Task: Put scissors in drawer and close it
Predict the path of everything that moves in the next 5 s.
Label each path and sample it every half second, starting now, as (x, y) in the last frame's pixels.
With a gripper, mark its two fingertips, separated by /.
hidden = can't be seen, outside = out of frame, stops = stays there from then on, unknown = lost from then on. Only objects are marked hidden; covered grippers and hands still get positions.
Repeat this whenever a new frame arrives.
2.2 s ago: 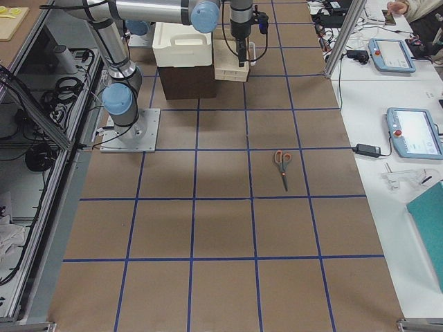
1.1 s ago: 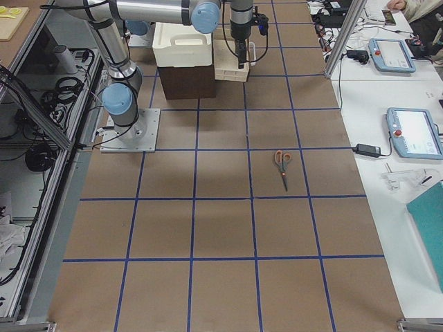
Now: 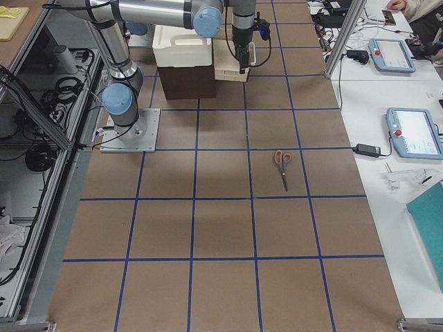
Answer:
robot's right gripper: (238, 60)/(242, 73) (238, 70)/(247, 84) (246, 97)/(262, 110) (259, 133)/(280, 140) (266, 151)/(287, 155) (269, 158)/(291, 159) (268, 162)/(289, 163) (272, 167)/(291, 166) (275, 169)/(293, 168) (273, 169)/(291, 168) (270, 169)/(287, 168)

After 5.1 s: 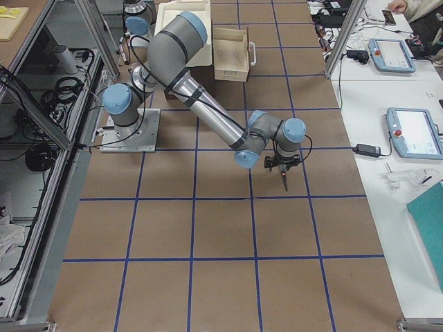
orange-handled scissors: (283, 166) (281, 165) (280, 165) (278, 165) (278, 165) (278, 165) (278, 165) (278, 165) (277, 165) (280, 157) (281, 135)
robot's right gripper: (270, 169)/(287, 168) (274, 168)/(281, 168) (281, 159)/(283, 159) (281, 156)/(285, 156) (271, 160)/(289, 157) (269, 164)/(286, 160) (267, 166)/(284, 164) (267, 167)/(283, 165) (271, 167)/(278, 166) (275, 164)/(282, 162) (280, 138)/(287, 137)

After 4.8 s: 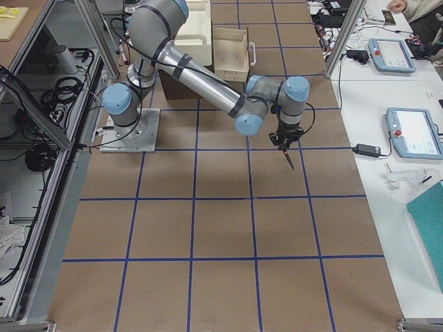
orange-handled scissors: (284, 148) (274, 106) (263, 66) (250, 48) (239, 44) (234, 45) (234, 49) stops
robot's left gripper: outside outside outside outside outside outside outside outside outside (251, 3)/(255, 12) (264, 25)/(267, 34)
robot's right gripper: (279, 151)/(286, 149) (275, 106)/(282, 105) (259, 67)/(266, 67) (244, 49)/(251, 49) (233, 44)/(239, 44) (230, 44)/(236, 45) (229, 44)/(238, 44) (236, 39)/(253, 43) (248, 45)/(257, 56) (245, 46)/(248, 59) (251, 44)/(251, 58)

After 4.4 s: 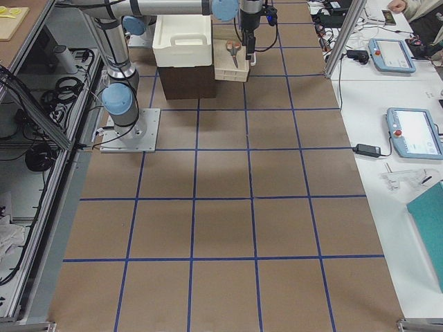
wooden drawer with white handle: (232, 54) (232, 54) (232, 54) (232, 54) (229, 53) (225, 52) (217, 52) (209, 52) (202, 52) stops
robot's left gripper: (249, 0)/(253, 9) (262, 21)/(266, 31) (266, 41)/(269, 51) (263, 50)/(264, 61) (255, 51)/(255, 62) (249, 48)/(249, 59) (240, 48)/(240, 59) (230, 49)/(230, 60) (223, 47)/(224, 58) (220, 46)/(220, 57) (229, 46)/(231, 56)

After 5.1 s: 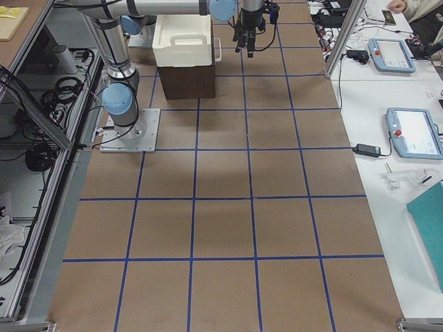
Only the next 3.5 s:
robot's left gripper: (233, 43)/(236, 53) (242, 12)/(244, 22) outside outside stops
robot's right gripper: (251, 44)/(251, 57) (250, 44)/(250, 57) (249, 42)/(249, 55) (248, 43)/(248, 56) (247, 44)/(248, 57) (244, 43)/(244, 56) stops

